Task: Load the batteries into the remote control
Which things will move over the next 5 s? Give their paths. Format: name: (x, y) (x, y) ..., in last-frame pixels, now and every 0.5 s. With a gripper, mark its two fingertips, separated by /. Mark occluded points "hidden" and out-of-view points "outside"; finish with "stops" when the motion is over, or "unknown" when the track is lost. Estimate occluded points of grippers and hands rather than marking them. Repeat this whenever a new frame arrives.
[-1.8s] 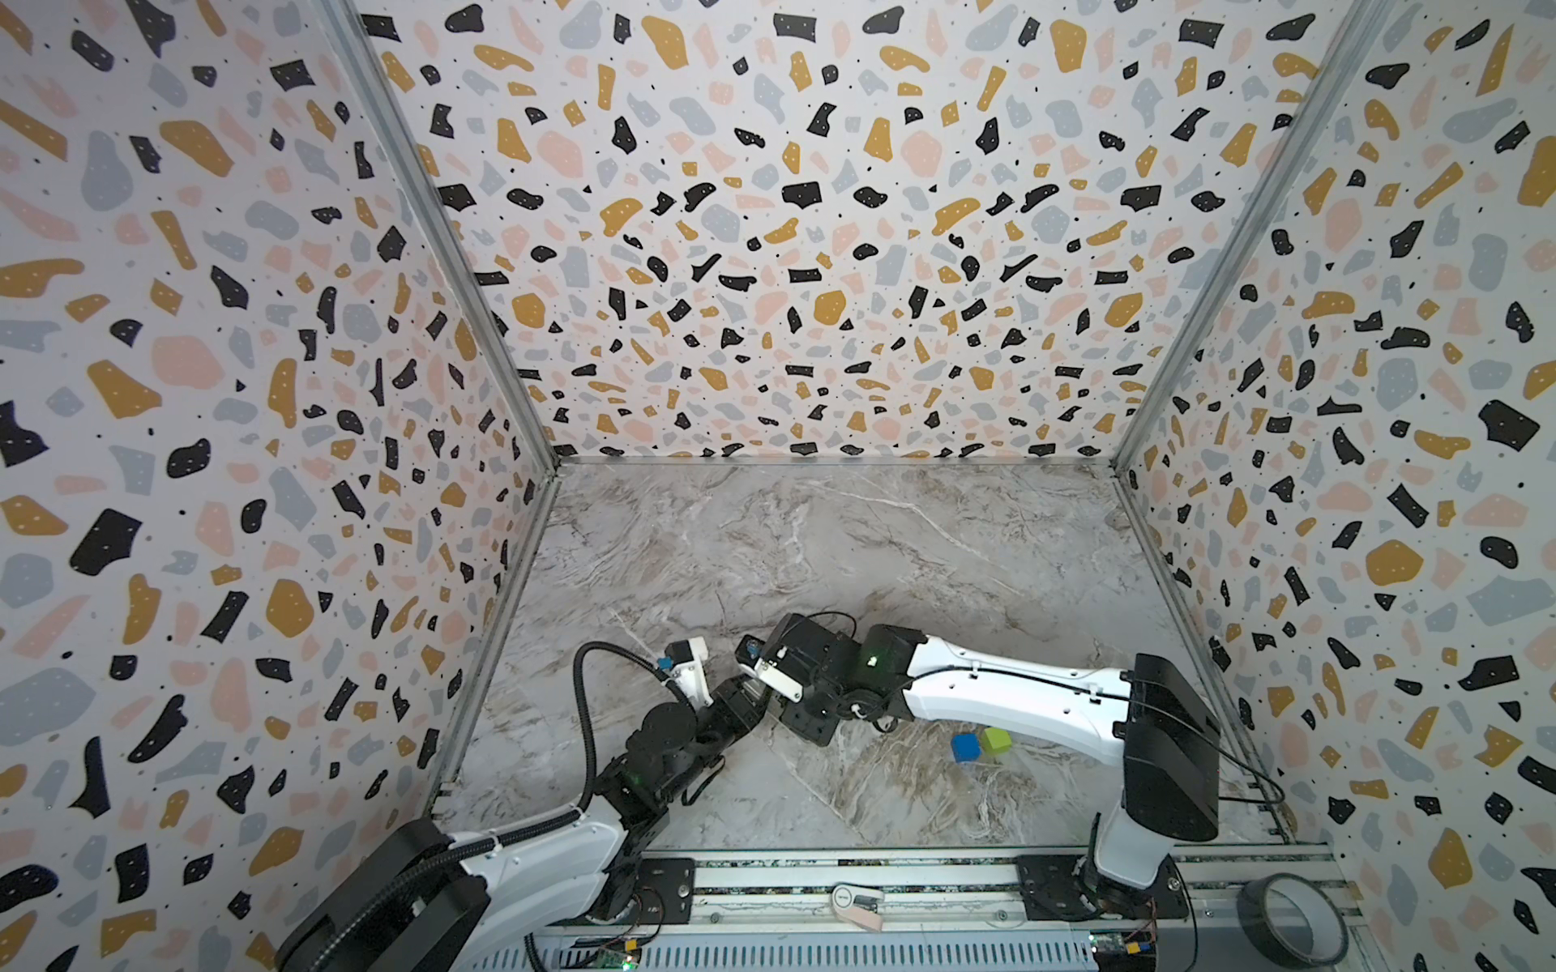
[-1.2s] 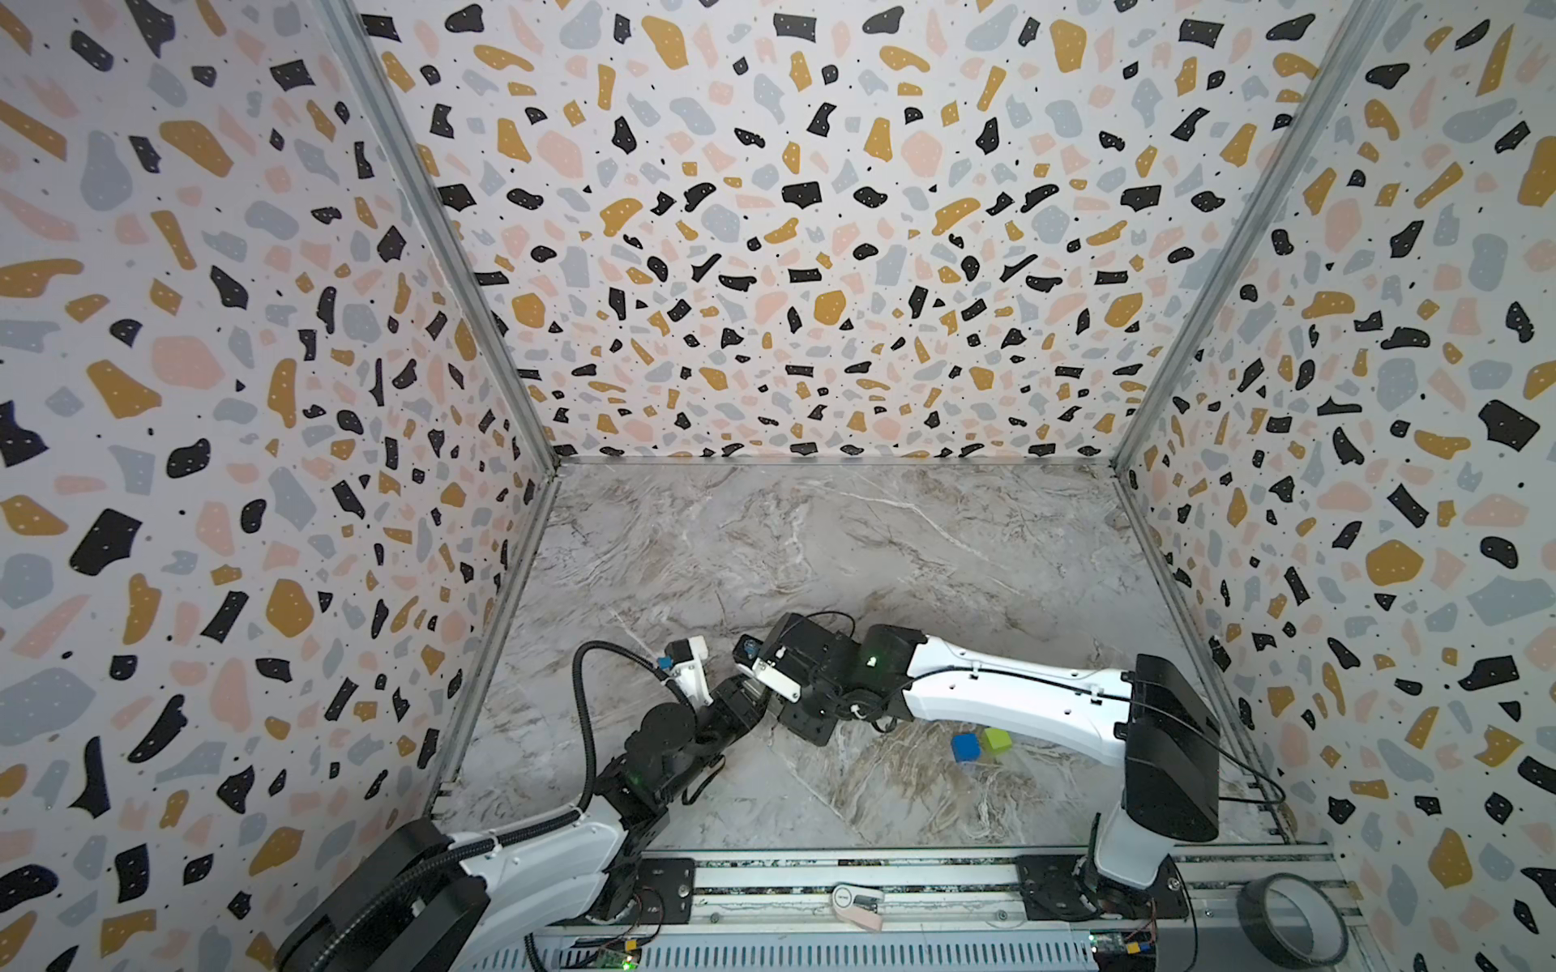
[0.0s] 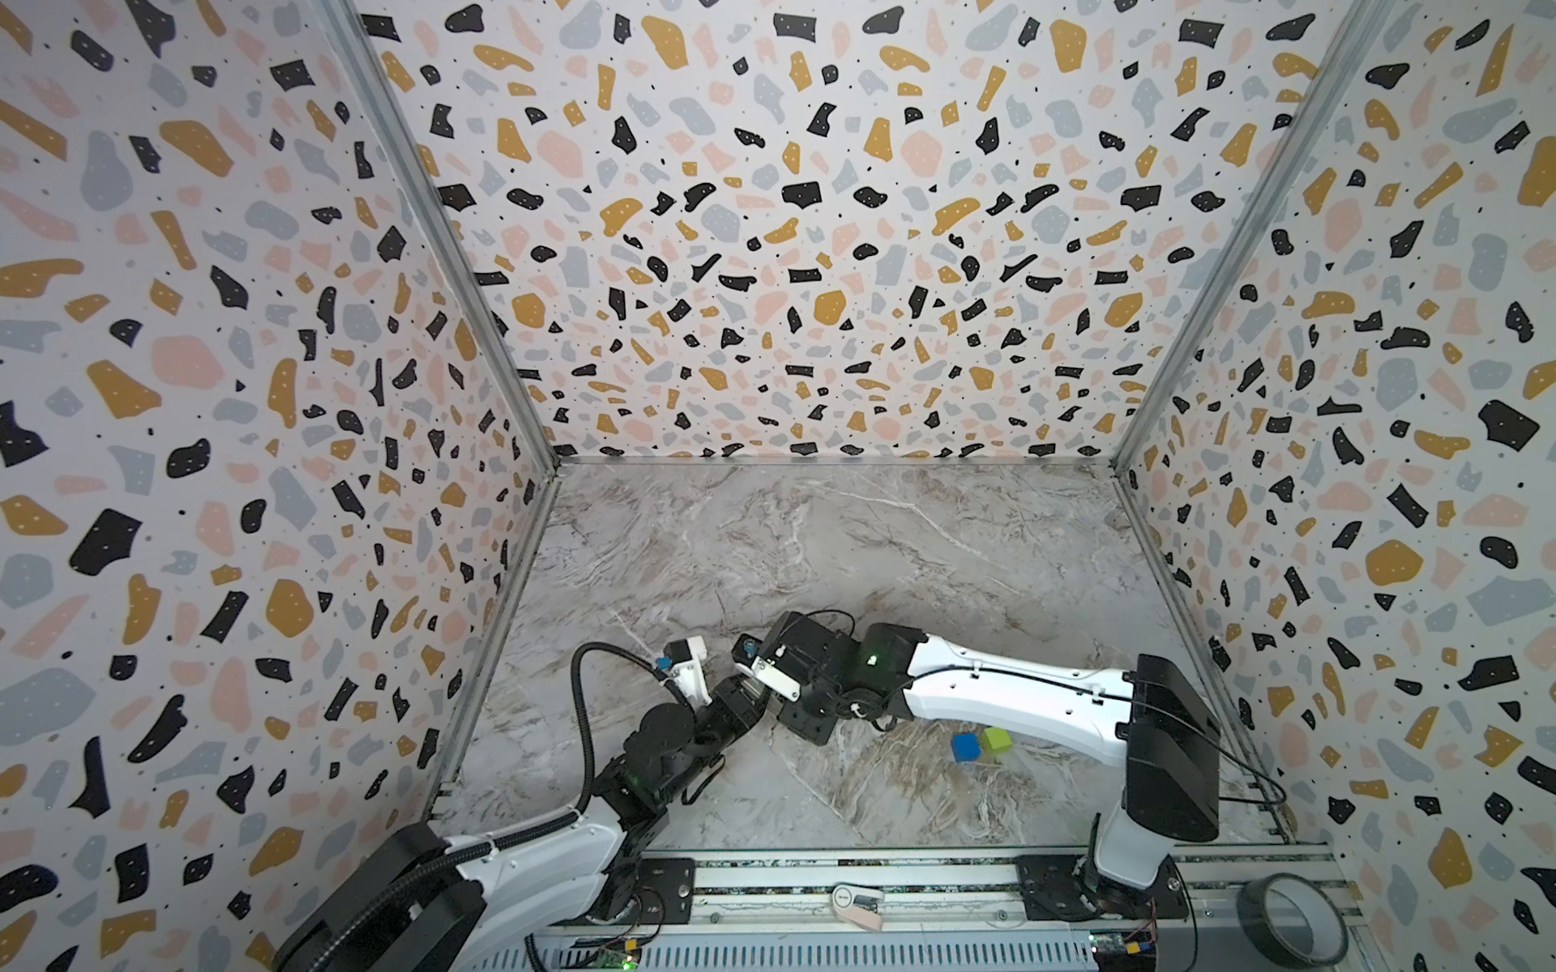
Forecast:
robot's right gripper: (789, 710)/(792, 704) (787, 712)/(790, 706) (787, 715)/(793, 704) (788, 713)/(791, 707) (787, 715)/(792, 705) (787, 713)/(791, 708) (787, 713)/(790, 707) (788, 713)/(791, 707) (785, 715)/(789, 709) (825, 699)/(828, 694) (853, 719)/(857, 715)

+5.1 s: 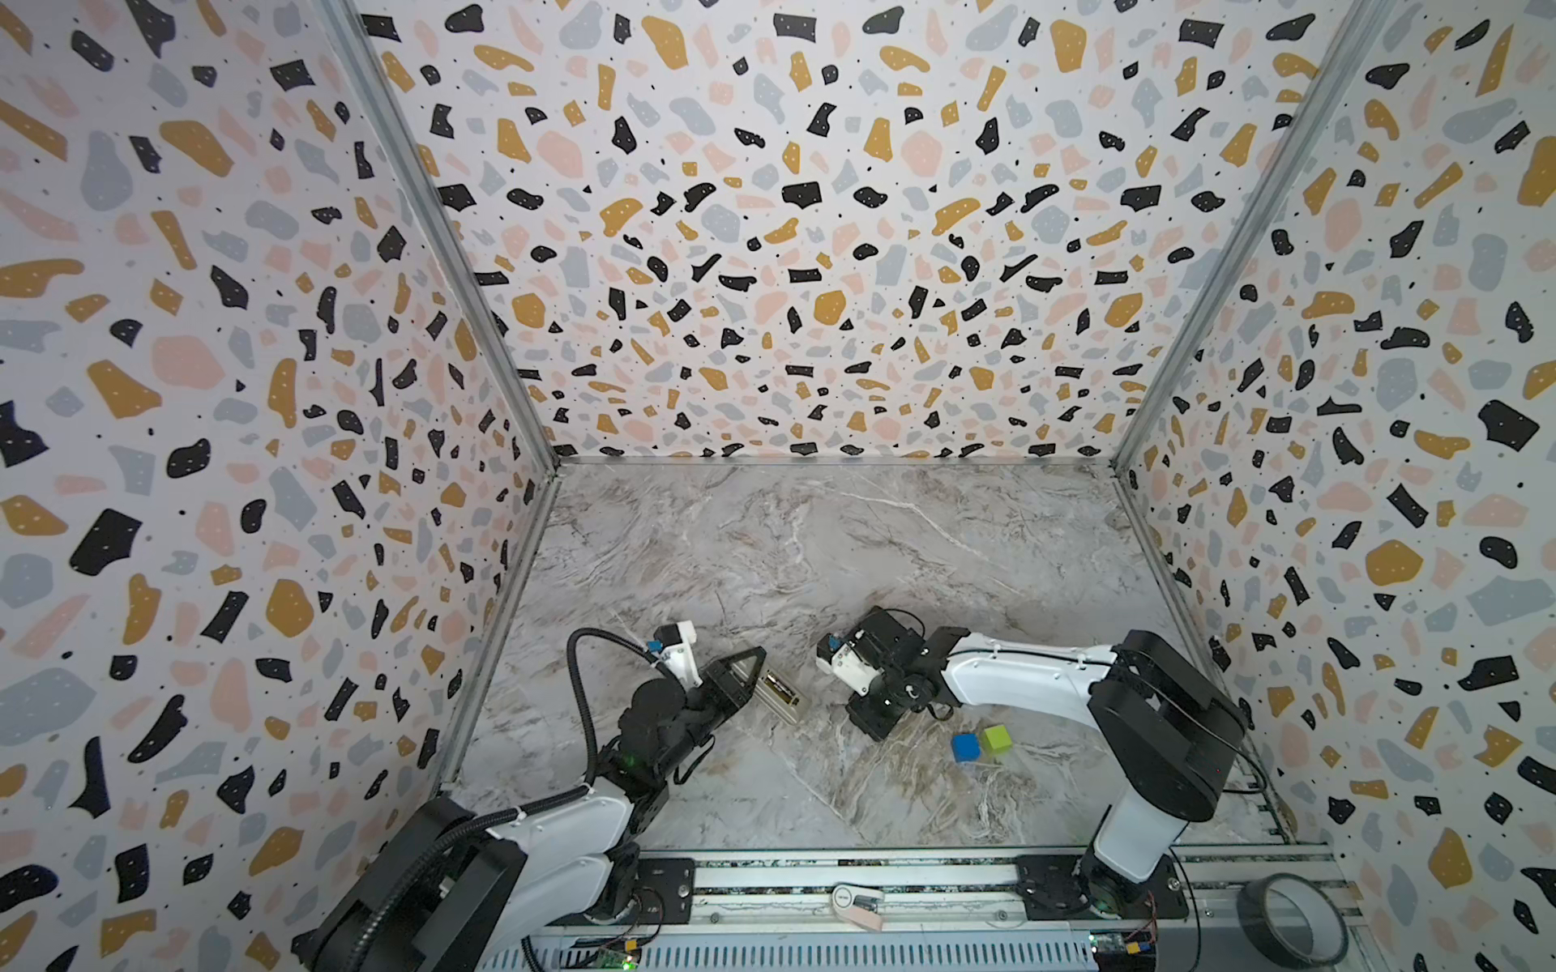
black and gold battery: hidden hidden hidden hidden hidden hidden (836, 710) (839, 702) (836, 705) (807, 702) (793, 697)
robot's right gripper: (853, 720)/(857, 716) (845, 721)/(855, 709) (845, 731)/(867, 705) (861, 734)/(876, 716) (864, 732)/(873, 722) (863, 732)/(867, 727) (844, 725)/(847, 719) (846, 717)/(849, 712) (845, 719)/(849, 713) (816, 711)/(819, 705) (802, 711)/(806, 704)

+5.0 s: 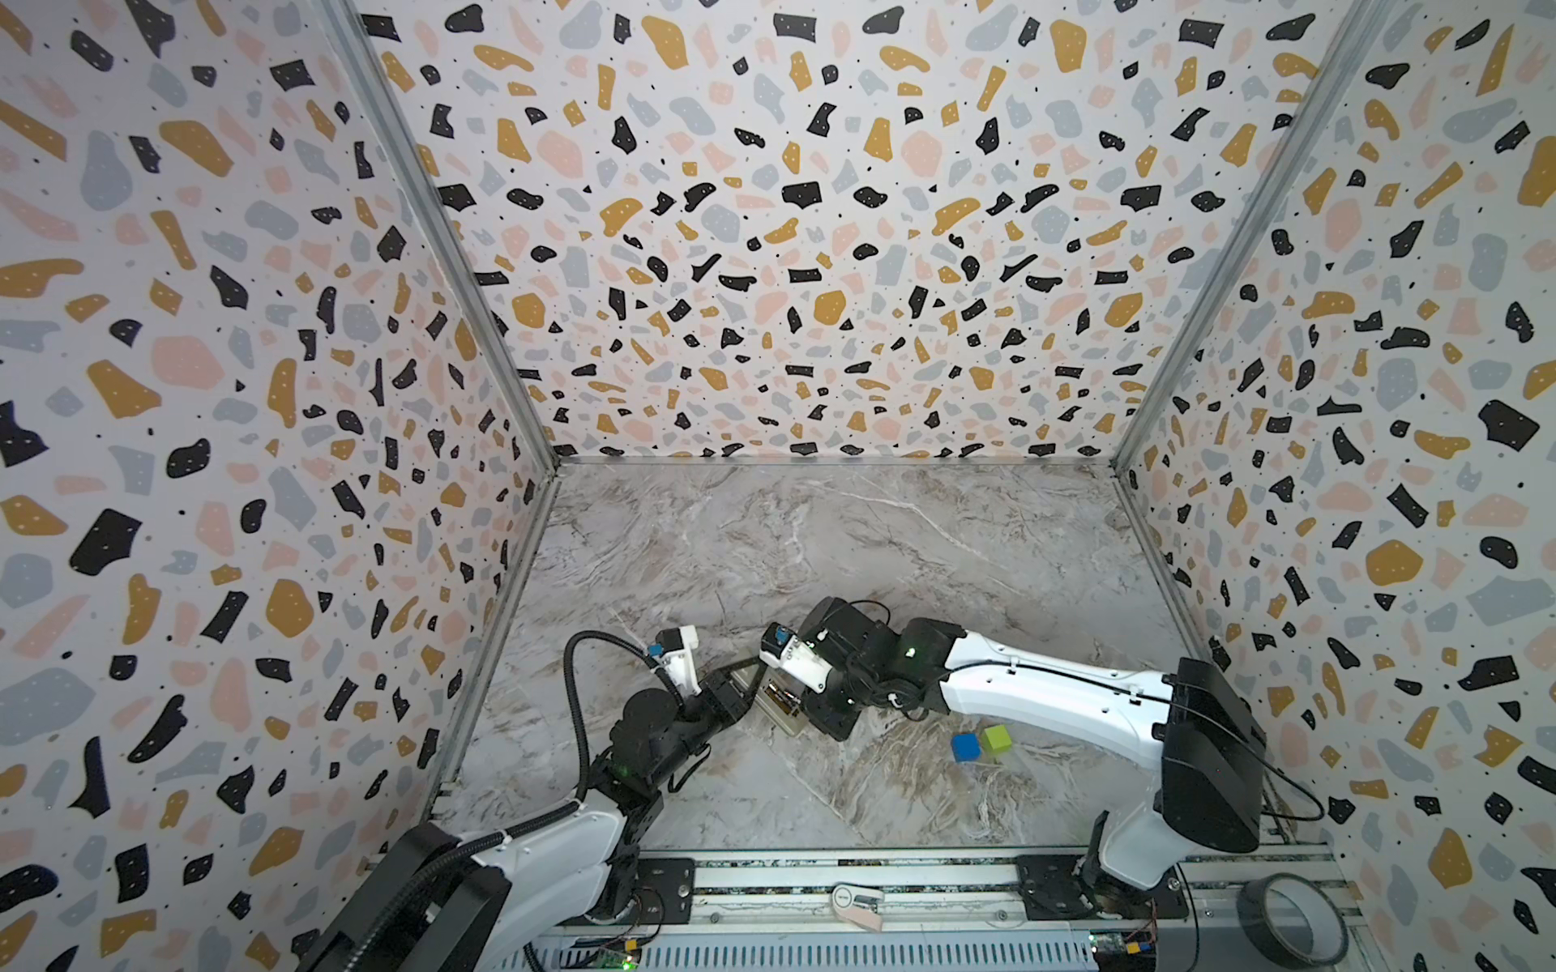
white remote control: (771, 695) (771, 695) (771, 695) (771, 695) (771, 695) (771, 695) (771, 695) (778, 706) (786, 720) (790, 737) (790, 744)
black and gold battery: (780, 700) (780, 700) (780, 700) (780, 700) (780, 700) (780, 700) hidden hidden hidden (795, 739) hidden
robot's left gripper: (759, 665)/(765, 661) (759, 665)/(765, 661) (759, 666)/(765, 662) (759, 666)/(764, 662) (758, 665)/(764, 661) (759, 666)/(765, 662) (762, 667)/(767, 662) (769, 669)/(774, 665) (779, 681)/(784, 678) (787, 695)/(792, 692) (791, 700)/(796, 698)
robot's right gripper: (802, 711)/(806, 704) (795, 710)/(798, 704) (793, 716)/(796, 710) (791, 714)/(795, 708) (787, 710)/(790, 704) (785, 708)/(789, 702) (777, 713)/(789, 694) (778, 701)/(798, 670) (808, 763)/(813, 709) (816, 754)/(813, 717) (814, 770)/(810, 743)

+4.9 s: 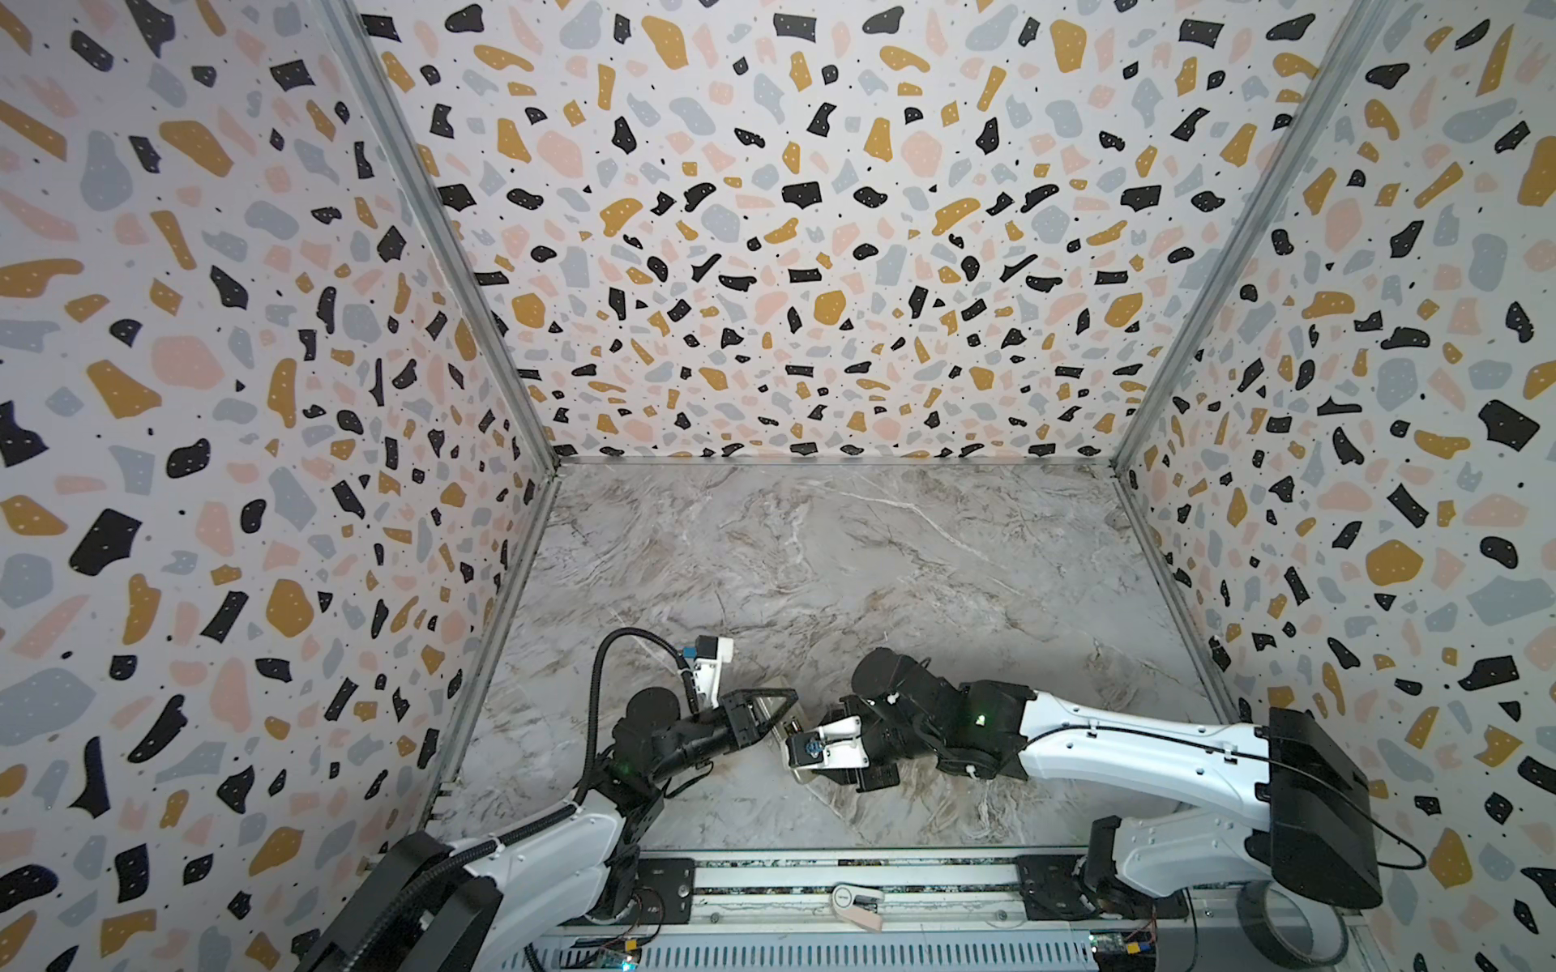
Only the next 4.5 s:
robot's right gripper: (815, 771)/(810, 740) (810, 765)/(806, 743) (810, 767)/(806, 748) (808, 764)/(806, 751) (805, 759)/(804, 750) (805, 757)/(804, 752) (795, 741)/(795, 739) (827, 707)/(835, 672) (885, 658)/(919, 628) (889, 679)/(922, 654)

